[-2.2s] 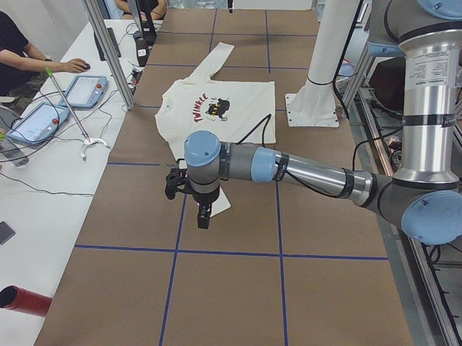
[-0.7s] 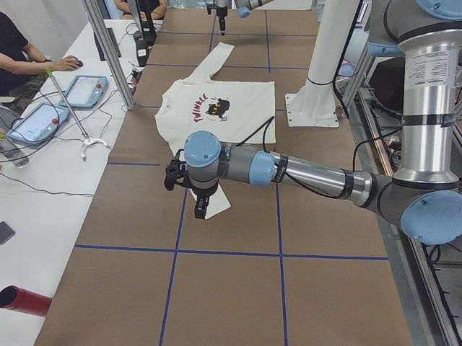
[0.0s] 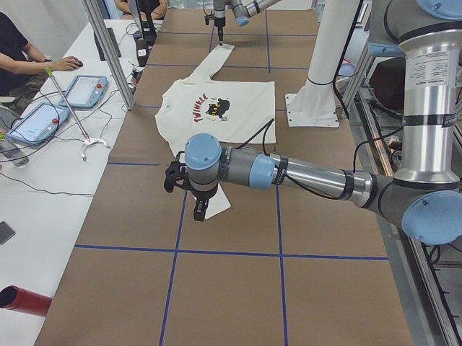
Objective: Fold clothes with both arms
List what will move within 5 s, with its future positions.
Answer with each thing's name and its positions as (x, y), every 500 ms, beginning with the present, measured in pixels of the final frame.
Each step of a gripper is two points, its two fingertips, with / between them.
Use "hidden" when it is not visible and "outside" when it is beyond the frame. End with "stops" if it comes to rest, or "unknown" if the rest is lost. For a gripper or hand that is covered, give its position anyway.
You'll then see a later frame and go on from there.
robot's left gripper: (202, 216)/(208, 191) (202, 216)/(208, 191) (203, 216)/(209, 191) (202, 214)/(209, 190) (202, 212)/(209, 187) (201, 210)/(208, 186) (201, 208)/(207, 185) (210, 224)/(212, 202) (203, 222)/(204, 205) stops
robot's right gripper: (221, 47)/(221, 42) (220, 47)/(220, 46) (218, 50)/(218, 50) (205, 67)/(205, 67) (199, 100)/(199, 100) (206, 125)/(207, 123) (202, 120)/(207, 115) (201, 91)/(207, 88) (202, 75)/(208, 73) stops

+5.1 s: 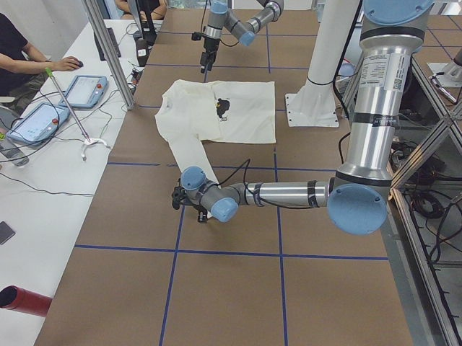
cream long-sleeve shirt: (213, 122) (213, 122) (213, 122) (213, 121) (213, 121) (213, 118) (214, 114) (216, 109) stops
robot's left gripper: (205, 219)/(207, 206) (206, 220)/(208, 207) (207, 221)/(208, 208) (207, 220)/(208, 211) (206, 208)/(206, 208) (210, 159)/(210, 159) (207, 88)/(207, 87) (207, 59)/(207, 59) (212, 66)/(211, 61) (210, 75)/(208, 64) (212, 94)/(210, 83)
robot's right gripper: (203, 74)/(209, 72) (202, 74)/(208, 71) (203, 74)/(209, 71) (203, 72)/(209, 70) (203, 72)/(209, 70) (204, 66)/(210, 65) (210, 56)/(214, 55) (210, 49)/(215, 48) (210, 48)/(214, 47) (219, 55)/(223, 52) (245, 77)/(250, 73)

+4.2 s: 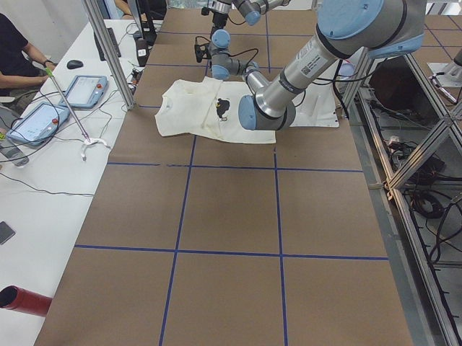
robot's left gripper: (211, 69)/(209, 58) (211, 85)/(209, 73) (212, 98)/(210, 87) (211, 101)/(209, 90) (211, 102)/(209, 90) (212, 102)/(209, 90) (217, 110)/(214, 98) (248, 135)/(243, 124) (270, 142)/(265, 133) (276, 138)/(272, 131) (278, 139)/(274, 133)
robot's right gripper: (212, 49)/(216, 47) (231, 65)/(235, 62) (256, 84)/(261, 80) (269, 86)/(274, 82) (271, 86)/(276, 81) (272, 85)/(274, 83) (274, 82)/(274, 82) (274, 75)/(275, 75) stops

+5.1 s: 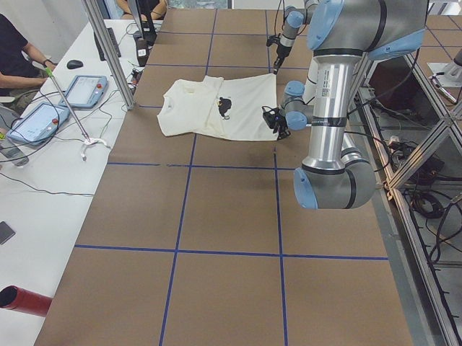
cream long-sleeve shirt: (219, 109) (220, 107) (221, 106) (223, 104) (225, 103) (217, 105) (208, 108) (205, 108) stops
robot's left gripper: (278, 139)/(274, 133) (278, 140)/(275, 135) (279, 132)/(278, 132) (287, 121)/(286, 120) (289, 106)/(289, 105) (254, 100)/(254, 100) (219, 112)/(219, 112) (192, 119)/(192, 119) (180, 131)/(180, 130) (179, 134)/(179, 133) (181, 133)/(179, 124)
robot's right gripper: (275, 75)/(275, 75) (275, 75)/(275, 75) (275, 74)/(275, 74) (277, 70)/(277, 69) (274, 63)/(274, 63) (247, 63)/(247, 63) (213, 62)/(213, 62) (195, 69)/(195, 69) (188, 72)/(188, 72) (187, 74)/(187, 73) (192, 72)/(196, 69)

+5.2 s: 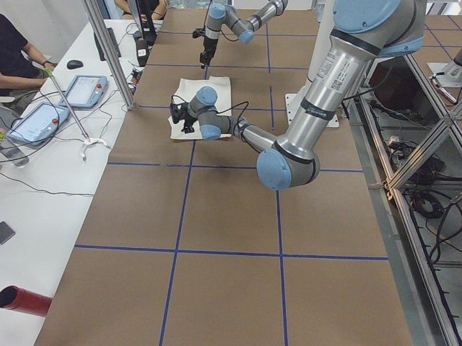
cream long-sleeve shirt: (201, 109) (201, 109) (201, 109) (202, 108) (205, 106) (209, 104) (239, 92) (252, 89) (254, 89) stops
robot's left gripper: (182, 131)/(180, 120) (183, 126)/(181, 116) (183, 126)/(181, 116) (183, 127)/(181, 117) (183, 127)/(181, 117) (183, 125)/(181, 115) (186, 111)/(183, 101) (198, 96)/(195, 84) (227, 107)/(220, 96) (240, 118)/(232, 109) (243, 120)/(236, 112)
robot's right gripper: (203, 70)/(207, 67) (220, 75)/(227, 72) (221, 80)/(227, 76) (222, 82)/(227, 79) (228, 80)/(228, 80) (239, 74)/(239, 74) (279, 62)/(279, 62) (302, 67)/(304, 64) (268, 64)/(275, 61) (228, 59)/(236, 57) (224, 60)/(233, 57)

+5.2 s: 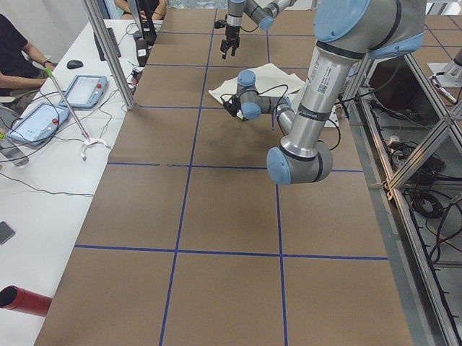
cream long-sleeve shirt: (256, 89) (256, 89) (240, 96) (223, 103) (212, 108) stops
robot's left gripper: (244, 120)/(237, 112) (245, 120)/(241, 116) (218, 116)/(218, 115) (176, 108)/(176, 107) (180, 103)/(176, 95) (188, 104)/(182, 93) (188, 104)/(183, 93) (189, 104)/(184, 93) (190, 103)/(185, 92) (200, 101)/(194, 90) (242, 118)/(235, 108)
robot's right gripper: (224, 60)/(232, 57) (223, 62)/(231, 59) (222, 62)/(230, 60) (222, 65)/(230, 62) (229, 75)/(237, 72) (238, 93)/(246, 88) (240, 95)/(247, 90) (241, 95)/(247, 91) (244, 93)/(245, 93) (246, 90)/(246, 90) (247, 88)/(247, 88)

